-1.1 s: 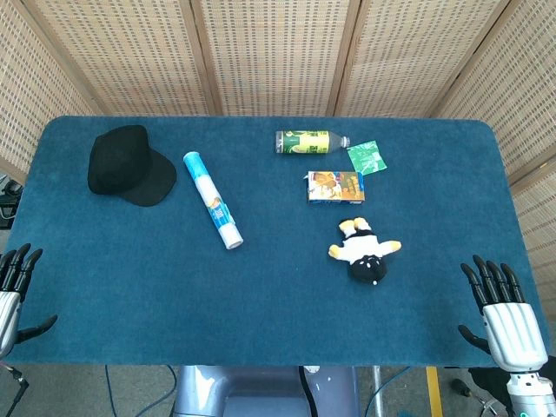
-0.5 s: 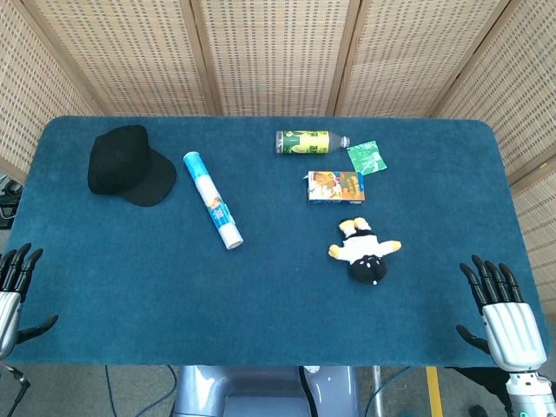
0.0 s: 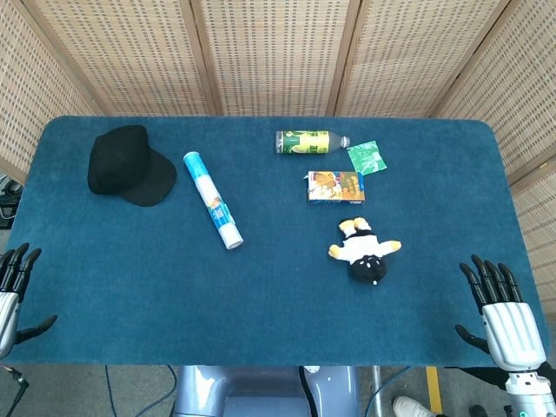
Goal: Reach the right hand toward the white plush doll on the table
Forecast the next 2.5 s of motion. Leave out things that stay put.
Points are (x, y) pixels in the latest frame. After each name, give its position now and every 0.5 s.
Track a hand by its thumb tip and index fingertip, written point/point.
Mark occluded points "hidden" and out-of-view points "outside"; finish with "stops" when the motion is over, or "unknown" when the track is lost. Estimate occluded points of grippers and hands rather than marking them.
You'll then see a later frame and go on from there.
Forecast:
right robot hand: (456, 326)/(460, 264) (439, 310)/(438, 260) (415, 269)/(410, 240) (394, 262)/(387, 235) stops

